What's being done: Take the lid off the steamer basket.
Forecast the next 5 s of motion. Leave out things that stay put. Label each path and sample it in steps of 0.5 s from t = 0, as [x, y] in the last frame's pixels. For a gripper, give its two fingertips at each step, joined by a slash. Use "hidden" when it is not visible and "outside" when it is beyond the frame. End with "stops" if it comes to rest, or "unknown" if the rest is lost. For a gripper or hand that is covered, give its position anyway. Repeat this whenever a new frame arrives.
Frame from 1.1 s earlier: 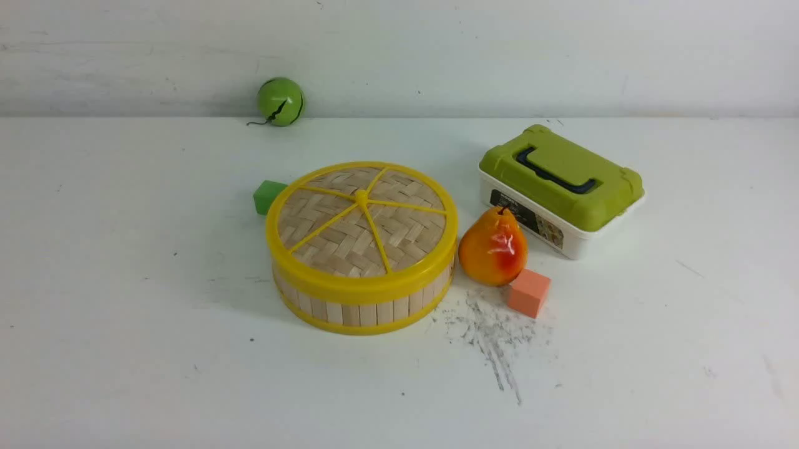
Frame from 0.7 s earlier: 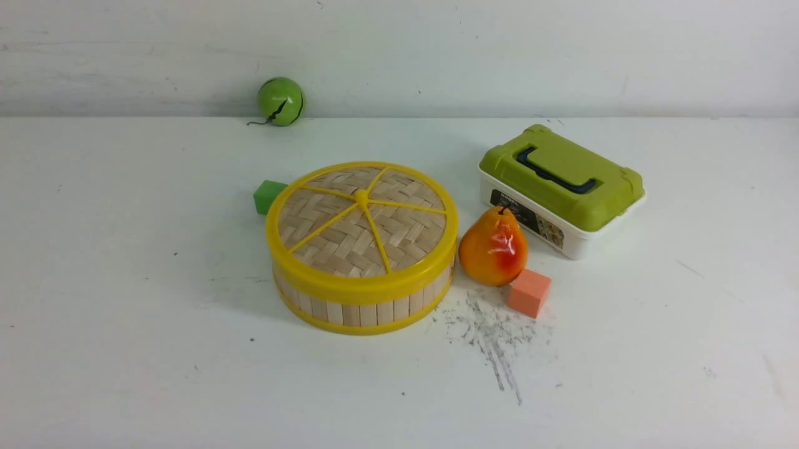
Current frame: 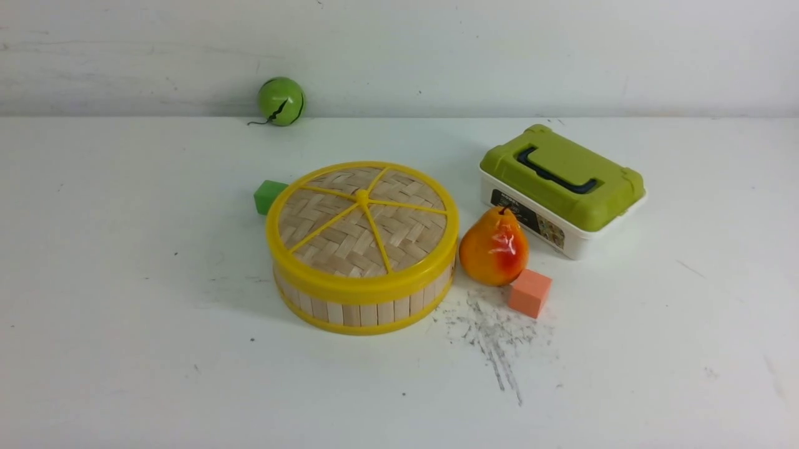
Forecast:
woven steamer lid with yellow rim: [363, 226] [363, 226] [363, 226] [363, 226] [363, 226] [363, 226] [363, 226] [363, 226] [339, 175] [250, 125] [137, 271]
robot's left gripper: outside outside outside outside [193, 135]/[193, 135] [314, 154]/[314, 154] [357, 175]/[388, 184] [352, 192]/[376, 196] [358, 173]/[367, 174] [188, 50]/[202, 51] [130, 242]/[141, 240]

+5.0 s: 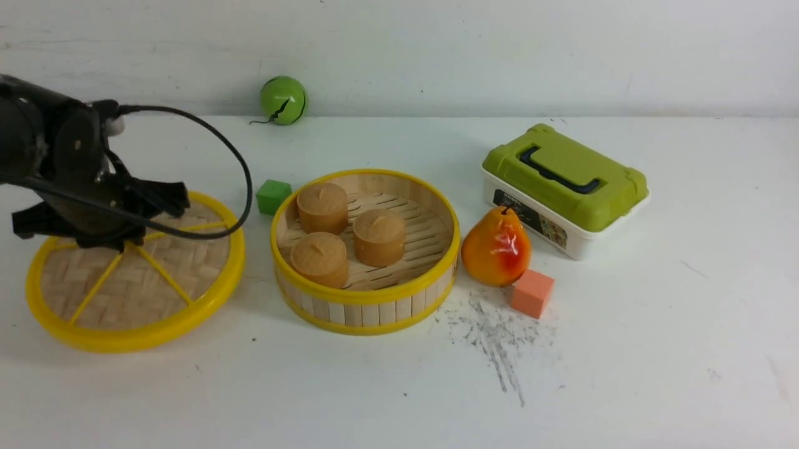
woven steamer lid with yellow rim: [135, 269] [160, 289] stops
robot's left gripper: [124, 237]/[135, 235] [130, 226]/[165, 215] outside outside outside outside outside stops

